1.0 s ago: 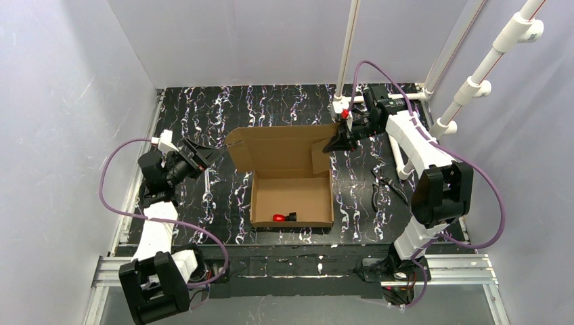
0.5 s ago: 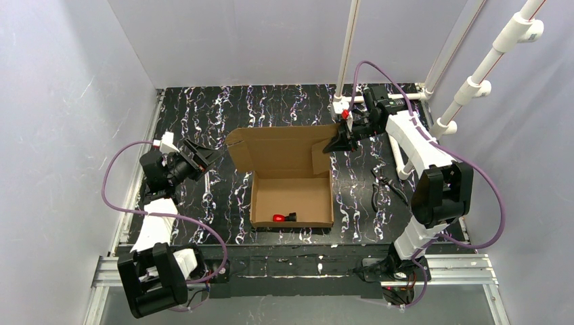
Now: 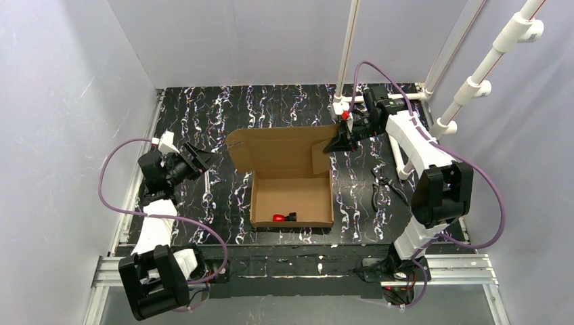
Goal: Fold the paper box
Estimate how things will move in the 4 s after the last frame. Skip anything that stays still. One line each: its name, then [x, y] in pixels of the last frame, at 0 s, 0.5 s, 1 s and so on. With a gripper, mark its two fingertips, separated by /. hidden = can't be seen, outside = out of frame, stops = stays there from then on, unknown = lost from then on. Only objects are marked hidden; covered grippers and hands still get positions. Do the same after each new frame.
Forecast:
brown cardboard box: [286, 174] [287, 173] [287, 171] [288, 170] [288, 169] [288, 169] [285, 167] [282, 165] [279, 162]
small red and black item: [284, 217] [286, 216] [287, 214] [287, 214] [287, 214] [285, 214] [281, 213] [277, 211] [274, 209]
robot's left gripper: [211, 162]/[221, 155] [214, 156]/[222, 154] [234, 152]/[240, 154] [240, 155]/[246, 161] [250, 154]/[255, 160] [253, 146]/[258, 153] [252, 141]/[257, 149] [250, 138]/[255, 144] [242, 134]/[248, 144]
robot's right gripper: [323, 150]/[323, 150] [323, 147]/[323, 147] [321, 146]/[321, 146] [321, 145]/[321, 145] [322, 145]/[322, 145] [323, 146]/[323, 146] [318, 145]/[318, 145] [316, 140]/[316, 140] [310, 142]/[310, 142]

